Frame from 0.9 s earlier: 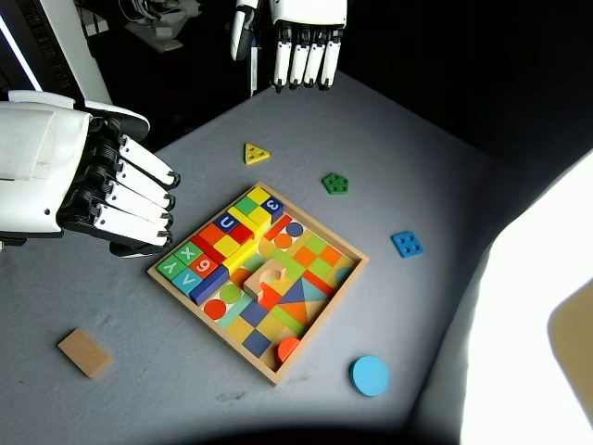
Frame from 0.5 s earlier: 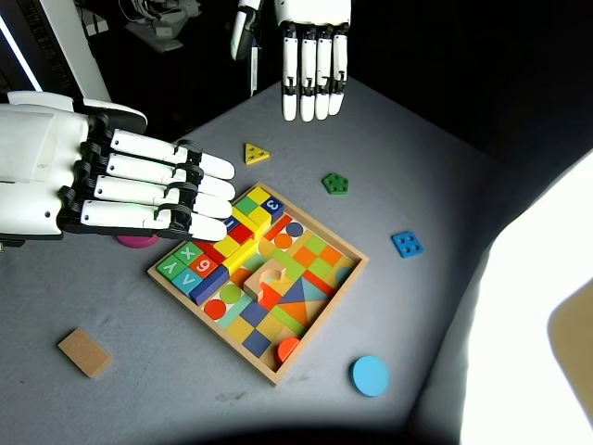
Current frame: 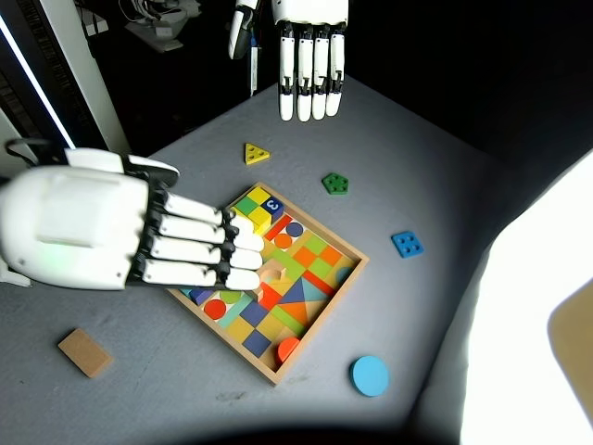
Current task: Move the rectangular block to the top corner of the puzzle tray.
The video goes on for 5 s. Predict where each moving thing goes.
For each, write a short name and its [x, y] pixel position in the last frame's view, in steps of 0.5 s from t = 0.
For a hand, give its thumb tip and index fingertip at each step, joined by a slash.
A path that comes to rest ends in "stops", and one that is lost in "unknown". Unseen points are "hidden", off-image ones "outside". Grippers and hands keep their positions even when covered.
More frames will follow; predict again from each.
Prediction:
wooden block with semicircular notch: [265, 280] hidden hidden hidden hidden hidden hidden [278, 325] [280, 340] [281, 346] [281, 346]
left white robot hand: [177, 175]/[252, 227] [217, 203]/[252, 250] [237, 212]/[260, 253] [239, 219]/[262, 259] [240, 225]/[263, 265] [241, 230]/[265, 272] [243, 243]/[268, 285] [246, 265]/[273, 311] [249, 279]/[277, 329] [251, 286]/[280, 336] [257, 286]/[283, 337]

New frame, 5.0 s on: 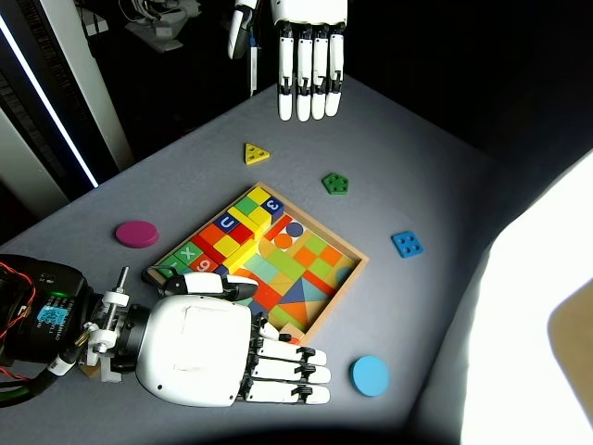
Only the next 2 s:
left white robot hand: [257, 286]/[283, 337] [259, 293]/[285, 347] [271, 289]/[300, 350] [249, 238]/[286, 302] [211, 195]/[235, 251]
right white robot hand: [233, 57]/[285, 120] [233, 57]/[285, 120] [233, 57]/[285, 120] [230, 57]/[281, 120] [238, 60]/[276, 100]

